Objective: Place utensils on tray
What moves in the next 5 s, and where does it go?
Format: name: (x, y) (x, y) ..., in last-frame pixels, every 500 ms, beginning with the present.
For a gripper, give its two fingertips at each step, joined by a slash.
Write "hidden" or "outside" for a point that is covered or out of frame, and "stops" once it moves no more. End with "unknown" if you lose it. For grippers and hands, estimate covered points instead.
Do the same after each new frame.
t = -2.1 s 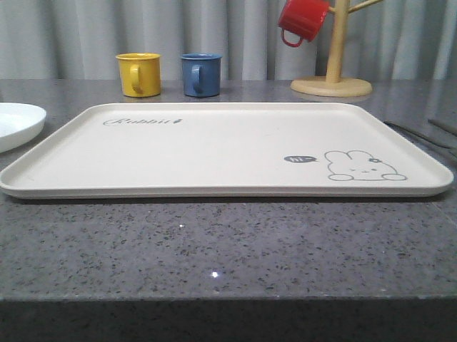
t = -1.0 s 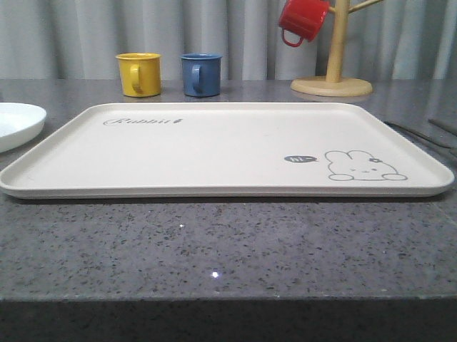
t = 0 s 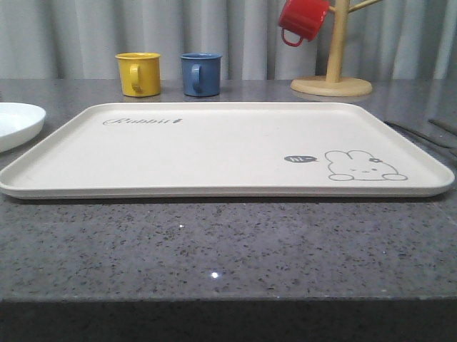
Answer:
white round plate: (0, 128) (0, 128) (0, 128) (0, 128) (0, 128) (0, 128) (0, 126) (0, 125) (0, 37) (98, 57) (148, 133)
robot's left gripper: outside outside outside outside outside outside outside outside (13, 20)/(15, 20) (148, 48)/(148, 48) (188, 133)/(189, 134)

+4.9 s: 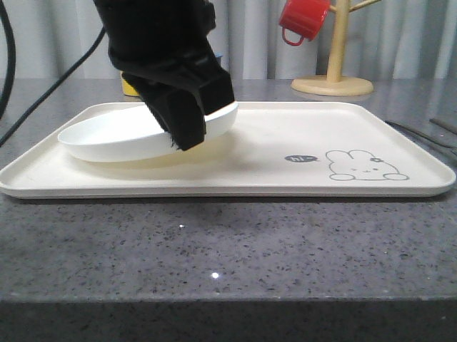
white round plate: (148, 132) (147, 142) stops
metal fork: (437, 144) (437, 144) (437, 144) (437, 144) (437, 144) (437, 144) (437, 144) (437, 144) (437, 144) (437, 144) (433, 133)
robot's left gripper: (190, 127)/(190, 128) (182, 119)/(202, 138) (90, 3)/(96, 5) outside outside outside stops
robot's right gripper: outside outside outside outside outside outside outside outside (434, 116)/outside (427, 139)/(456, 139) (438, 139)/(445, 139)

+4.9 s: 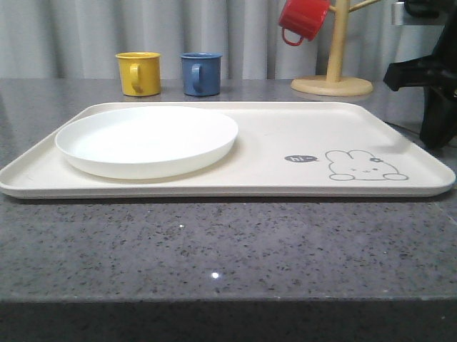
metal fork: (436, 143) (422, 92) (365, 84) (301, 124) (288, 143) (287, 147) stops
pair of metal chopsticks: (456, 145) (456, 145) (456, 145) (456, 145) (456, 145) (456, 145) (456, 145) (456, 142) (456, 129) (448, 95) (342, 132)
robot's right gripper: (438, 139)/(445, 139) outside (343, 67)/(350, 67) (291, 111)/(297, 112) (286, 129)/(292, 130) (275, 90)/(307, 95) (386, 70)/(422, 71) outside outside (450, 84)/outside (335, 117)/(347, 119)

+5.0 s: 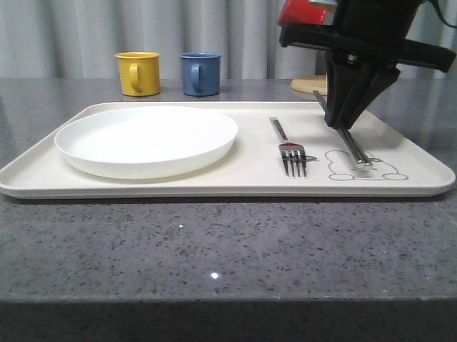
pair of metal chopsticks: (343, 130) (339, 147) stops
metal spoon: hidden hidden hidden hidden hidden hidden (405, 108) (391, 129) (387, 144) (385, 147) (383, 148)
robot's right gripper: (336, 113)/(348, 115) (326, 130)/(347, 134) (409, 85)/(448, 90) outside outside outside (425, 78)/(432, 79) (374, 123)/(380, 124) (382, 127)/(388, 128) (369, 132)/(394, 136) outside

